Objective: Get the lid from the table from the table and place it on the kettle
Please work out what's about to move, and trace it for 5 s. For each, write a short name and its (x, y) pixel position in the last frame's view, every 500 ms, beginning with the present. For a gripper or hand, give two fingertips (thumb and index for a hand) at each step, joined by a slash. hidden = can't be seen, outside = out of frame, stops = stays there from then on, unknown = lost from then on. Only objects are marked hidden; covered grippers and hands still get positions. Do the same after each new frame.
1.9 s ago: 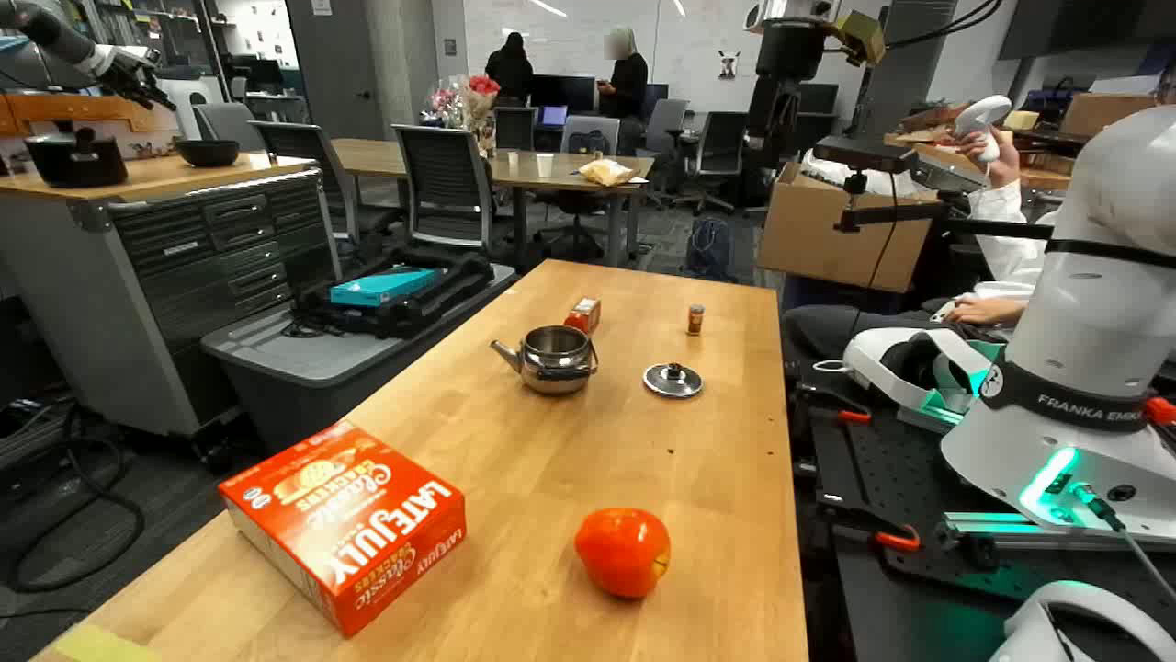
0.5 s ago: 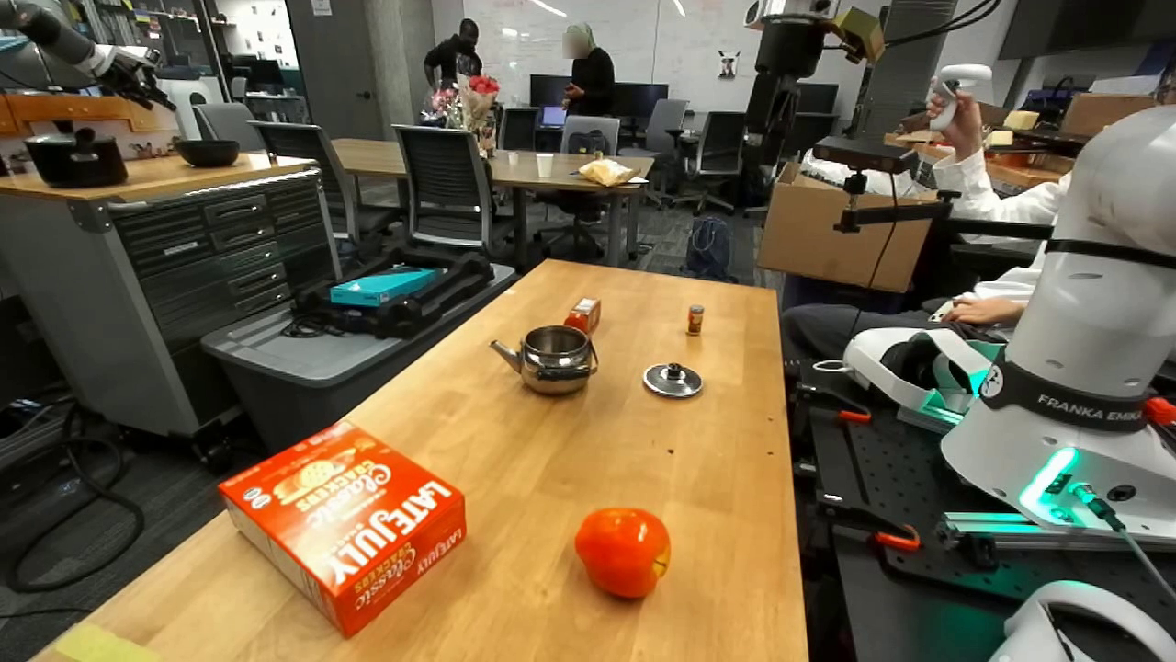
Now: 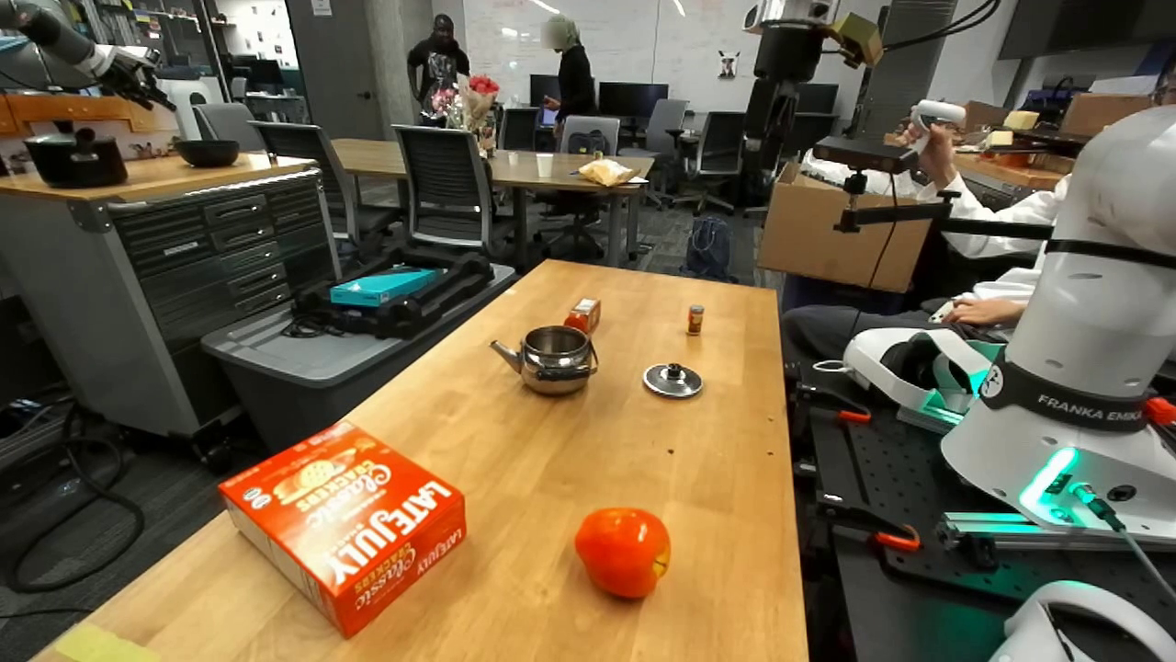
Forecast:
white VR controller: (933, 121) (932, 130) (928, 149) (933, 163) (933, 179) (928, 195) (917, 208) (912, 222) (908, 237) (910, 241) (911, 246)
hand on the left: (939, 129)/(913, 132) (934, 137)/(908, 139) (930, 162)/(906, 164) (932, 174)/(911, 177) (930, 190)/(907, 194) (925, 209)/(902, 211) (918, 223)/(891, 225) (917, 229)/(888, 235) (917, 234)/(888, 245) (919, 239)/(889, 250) (917, 245)/(886, 256)
gripper: (766, 169)/(750, 171) (753, 178)/(737, 181) (744, 198)/(729, 204) (714, 252)/(702, 267) (705, 272)/(695, 290) (705, 288)/(699, 306) (701, 297)/(695, 314) (691, 306)/(686, 324) (685, 323)/(680, 342) (686, 334)/(680, 354) (685, 342)/(679, 362)

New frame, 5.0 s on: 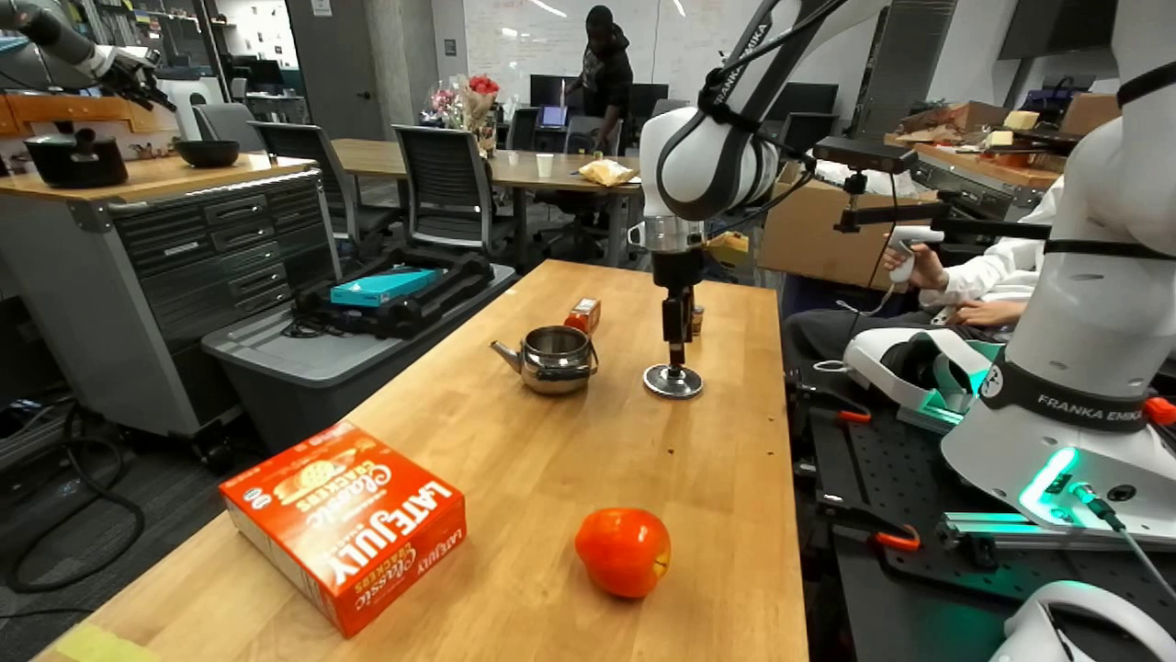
steel lid with black knob: (673, 381) (673, 379) (673, 378) (673, 377) (675, 376) (675, 359) (670, 335) (664, 312) (658, 288) (642, 271) (619, 263)
white VR controller: (911, 246) (911, 248) (910, 249) (910, 249) (915, 221) (913, 195) (901, 181) (886, 171) (871, 161) (845, 167) (823, 177)
hand on the left: (917, 245)/(886, 256) (916, 246)/(885, 257) (916, 247)/(884, 259) (915, 247)/(884, 260) (920, 226)/(892, 233) (917, 202)/(892, 208) (906, 189)/(882, 195) (892, 181)/(868, 187) (878, 173)/(854, 179) (854, 177)/(834, 183) (833, 184)/(812, 190)
gripper: (685, 342)/(679, 362) (684, 347)/(675, 368) (681, 358)/(676, 371) (679, 362)/(676, 369) (681, 362)/(678, 368) (682, 346)/(678, 352) (677, 317)/(673, 322) (675, 295)/(670, 300) (668, 271)/(662, 275) (651, 256)/(645, 259) (630, 247)/(622, 249)

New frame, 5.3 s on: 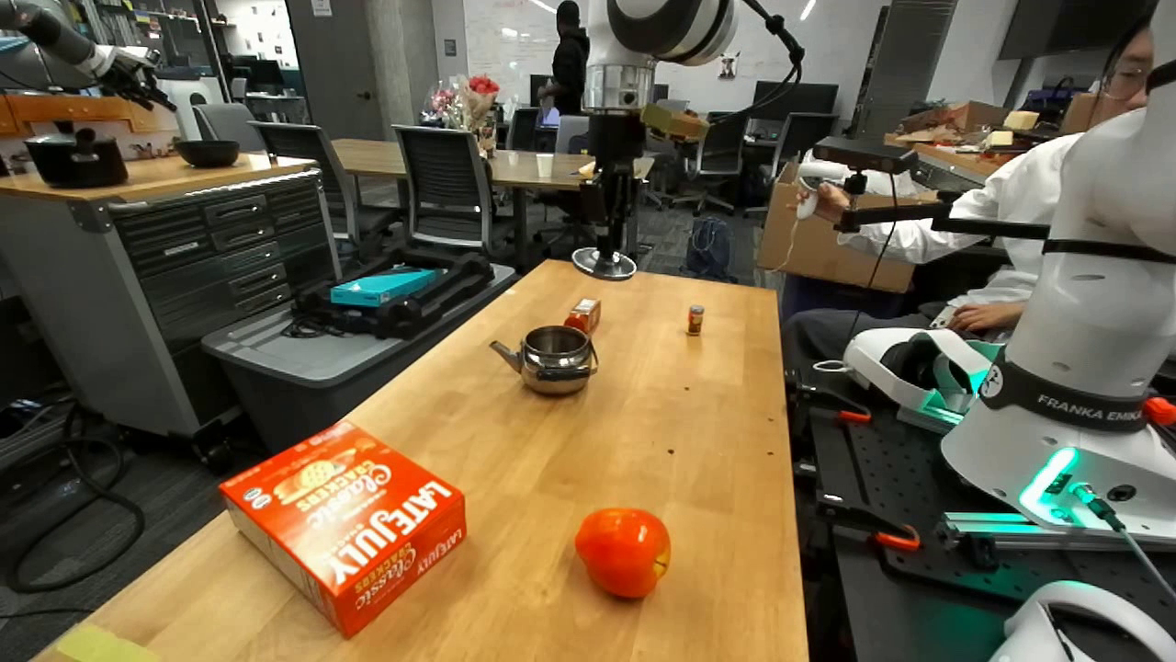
steel lid with black knob: (605, 263) (575, 272) (572, 290) (570, 310) (565, 319) (557, 322) (556, 327) (555, 333) (555, 335) stops
white VR controller: (818, 180) (807, 194) (810, 207) (813, 220) (811, 228) (805, 235) (812, 234) (820, 232) (827, 232) (831, 232) (838, 221)
hand on the left: (827, 186)/(803, 193) (816, 196)/(793, 207) (820, 209)/(794, 220) (824, 222)/(797, 233) (821, 230)/(794, 241) (814, 237)/(789, 248) (822, 236)/(797, 246) (831, 234)/(807, 244) (839, 234)/(814, 243) (844, 234)/(818, 241) (849, 224)/(823, 232)
gripper: (615, 248)/(606, 251) (586, 257)/(577, 260) (574, 271)/(565, 275) (578, 297)/(569, 301) (576, 304)/(567, 309) (566, 306)/(556, 311) (561, 313)/(551, 317) (563, 318)/(552, 323) (563, 319)/(553, 324) (567, 326)/(557, 330) (569, 327)/(559, 332)

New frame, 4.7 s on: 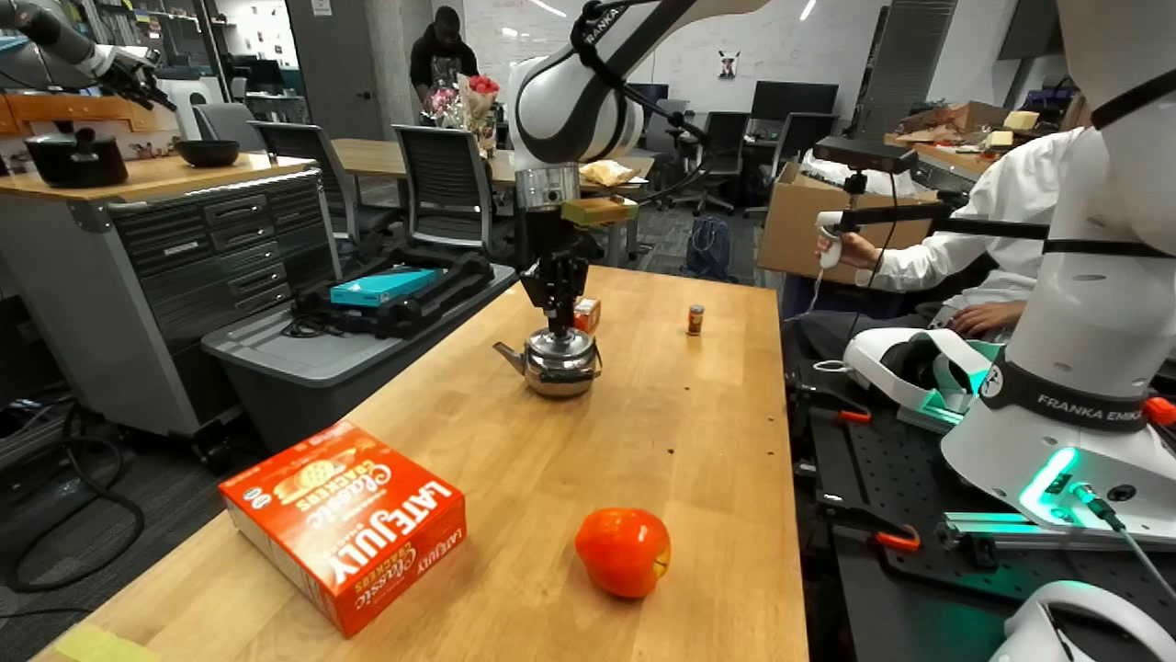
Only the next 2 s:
white VR controller: (832, 232) (842, 216) (881, 197) (930, 149) (945, 147)
hand on the left: (845, 234)/(820, 241) (853, 220)/(828, 227) (890, 208)/(867, 213) (932, 158)/(909, 162) (943, 158)/(919, 161)
gripper: (568, 327)/(558, 331) (575, 327)/(559, 335) (593, 308)/(562, 323) (632, 287)/(610, 304) (664, 268)/(653, 290)

